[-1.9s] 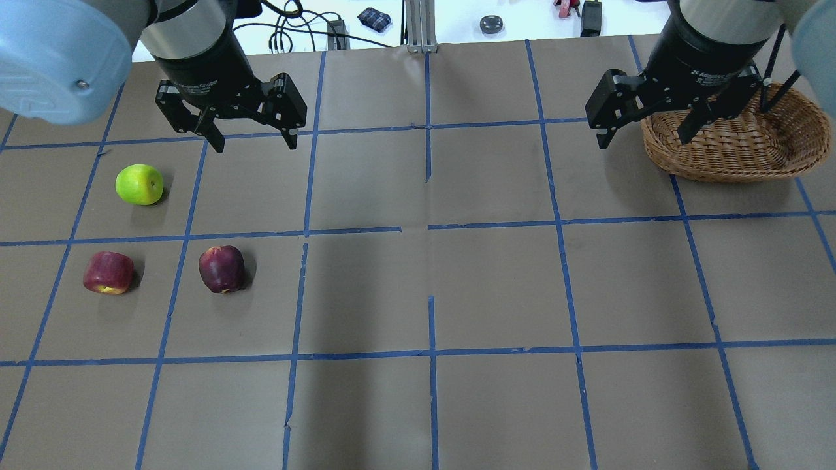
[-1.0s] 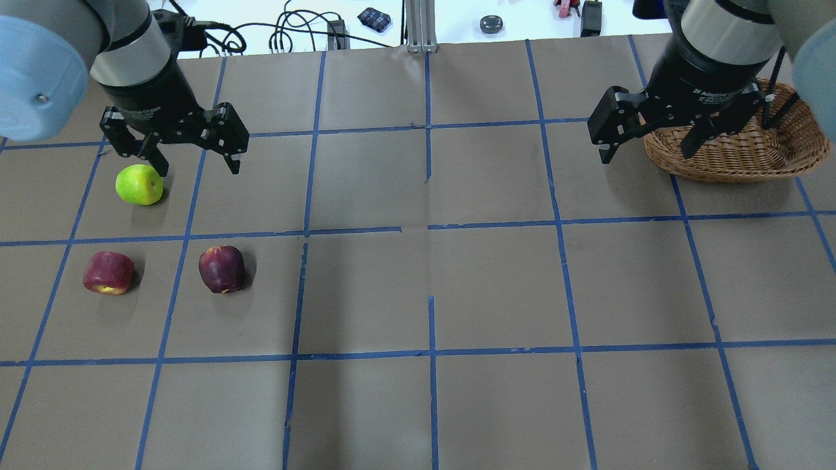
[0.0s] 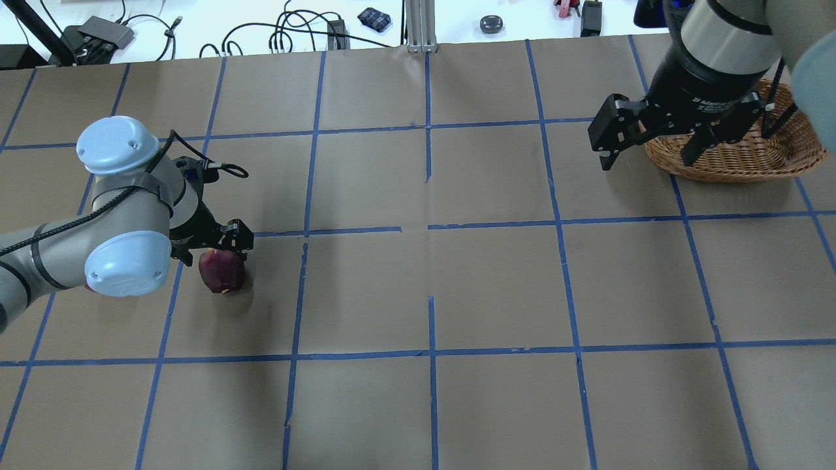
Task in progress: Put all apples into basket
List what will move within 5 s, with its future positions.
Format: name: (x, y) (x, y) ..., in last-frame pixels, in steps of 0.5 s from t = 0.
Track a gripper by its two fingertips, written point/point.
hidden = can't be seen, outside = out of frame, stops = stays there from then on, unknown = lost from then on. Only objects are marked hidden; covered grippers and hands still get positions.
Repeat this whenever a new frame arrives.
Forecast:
dark red apple: (222, 269) (222, 269) (224, 263) (281, 236) (375, 217) (421, 223) stops
robot's left gripper: (195, 262)/(244, 257) (201, 270)/(248, 265) (206, 267)/(246, 263) (252, 239)/(291, 229) (354, 225)/(389, 207) (406, 229)/(443, 210) (386, 215)/(429, 195) (281, 198)/(330, 185) (167, 209)/(218, 210) (87, 231)/(134, 235) (79, 258)/(125, 262)
robot's right gripper: (607, 164)/(681, 160) (608, 164)/(682, 161) (608, 164)/(683, 161) (609, 164)/(683, 161) (606, 171)/(679, 168) (602, 176)/(674, 174) (605, 172)/(677, 167) (558, 162)/(620, 156) (451, 175)/(502, 162) (418, 216)/(462, 201) (408, 227)/(451, 213)

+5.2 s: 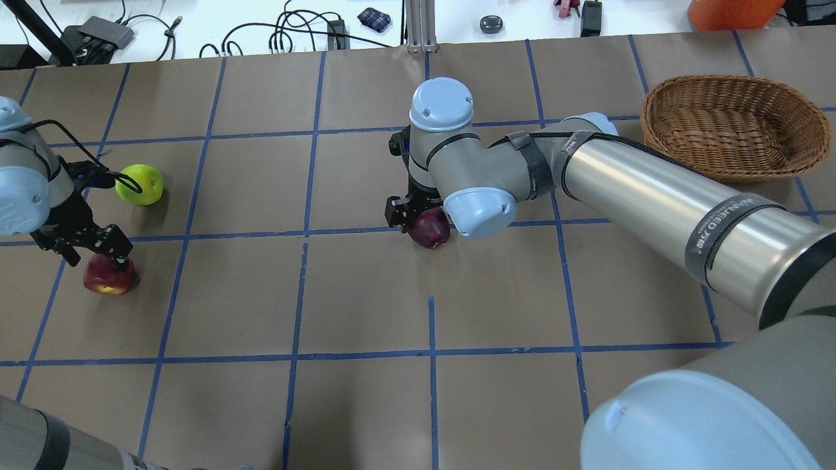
dark red apple: (427, 225) (511, 185) (595, 146) (678, 106) (724, 108) (767, 111) (774, 112) stops
red apple with yellow patch: (110, 273) (136, 253) (161, 233) (187, 214) (285, 209) (384, 205) (404, 213) (421, 219) stops
robot's left gripper: (80, 266)/(125, 271) (89, 276)/(133, 280) (98, 270)/(134, 272) (166, 223)/(205, 217) (277, 208)/(315, 196) (380, 220)/(414, 202) (407, 235)/(440, 217) (388, 211)/(429, 188) (305, 188)/(350, 171) (196, 186)/(245, 180) (114, 183)/(160, 182)
robot's right gripper: (407, 231)/(449, 218) (412, 230)/(449, 219) (480, 173)/(521, 166) (647, 106)/(694, 102) (737, 103)/(783, 97) (753, 116)/(796, 110) (757, 121)/(808, 116) (761, 104)/(814, 97) (658, 86)/(711, 81) (503, 128)/(554, 120) (409, 187)/(456, 174)

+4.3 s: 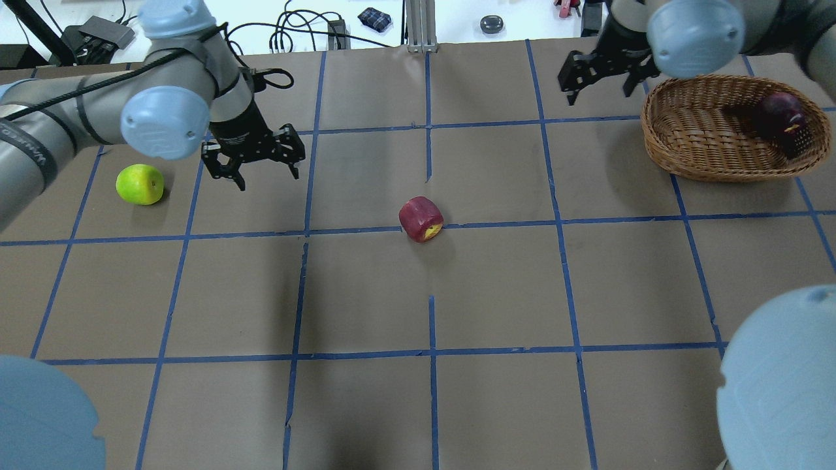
red apple with yellow patch: (421, 219) (421, 219) (421, 219) (427, 212) (452, 183) (477, 154) (555, 109) (683, 92) (740, 108) (749, 122) (741, 118)
green apple: (140, 184) (140, 184) (140, 184) (143, 185) (159, 188) (175, 190) (231, 196) (352, 206) (420, 219) stops
robot's left gripper: (244, 187)/(292, 176) (140, 187)/(187, 184) (104, 174)/(147, 177) (117, 175)/(156, 179) (126, 180)/(162, 184) (145, 185)/(173, 186) (219, 197)/(251, 193) (332, 206)/(366, 196) (400, 222)/(432, 211) (401, 222)/(444, 208) (396, 186)/(445, 172)
robot's right gripper: (570, 102)/(622, 94) (439, 167)/(487, 156) (398, 205)/(443, 191) (400, 221)/(442, 207) (402, 228)/(442, 215) (419, 198)/(453, 188) (536, 99)/(577, 96) (658, 85)/(699, 83) (713, 109)/(750, 103) (726, 123)/(764, 118) (730, 112)/(779, 107)

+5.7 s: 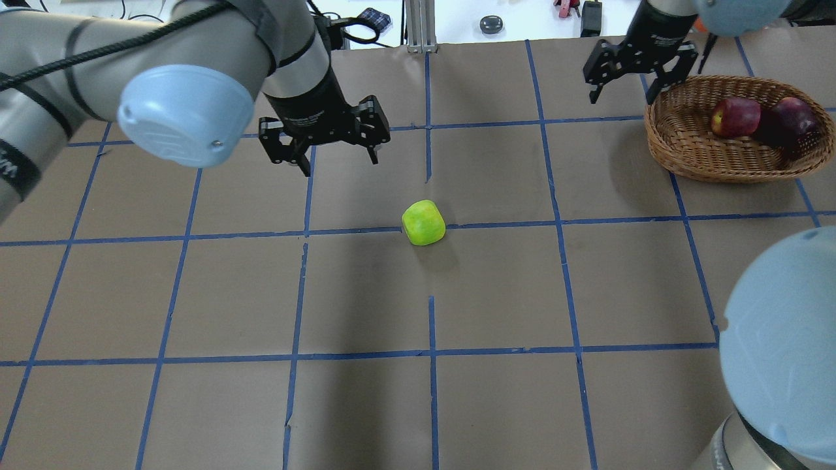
green apple: (423, 222) (423, 222) (423, 222) (423, 222) (423, 223) (424, 212) (468, 163) (597, 116) (676, 108) (696, 116) (701, 127)
robot's left gripper: (308, 171)/(369, 160) (228, 178)/(294, 182) (205, 178)/(271, 183) (211, 158)/(278, 160) (212, 158)/(280, 158) (209, 162)/(278, 158) stops
robot's right gripper: (590, 102)/(642, 102) (479, 149)/(529, 149) (412, 200)/(459, 197) (390, 218)/(435, 212) (398, 226)/(442, 219) (407, 225)/(441, 219) (433, 167)/(469, 164) (578, 107)/(617, 105) (668, 111)/(708, 108) (680, 118)/(718, 115) (682, 125)/(726, 119)

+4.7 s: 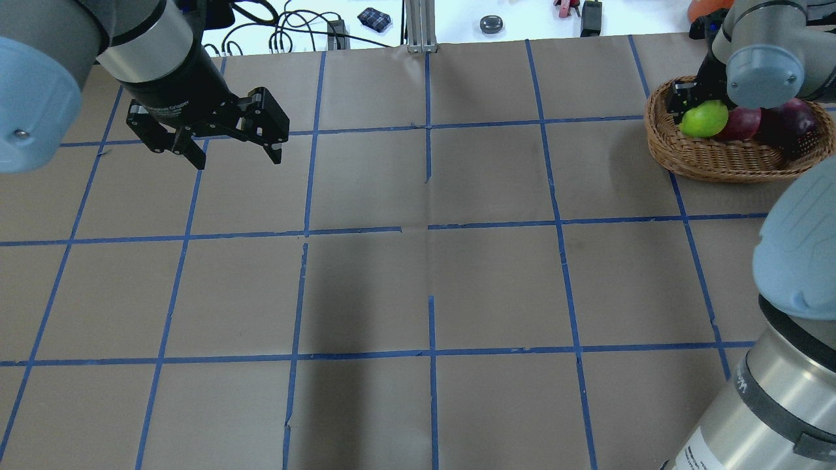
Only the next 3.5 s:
green apple: (704, 119) (699, 132) (689, 132) (681, 132) stops
robot's right gripper: (680, 122)/(718, 118) (686, 122)/(735, 115) (688, 115)/(744, 109) (640, 123)/(704, 121) (594, 151)/(662, 150) (599, 160)/(670, 159) (605, 159)/(678, 158) (606, 159)/(679, 158)

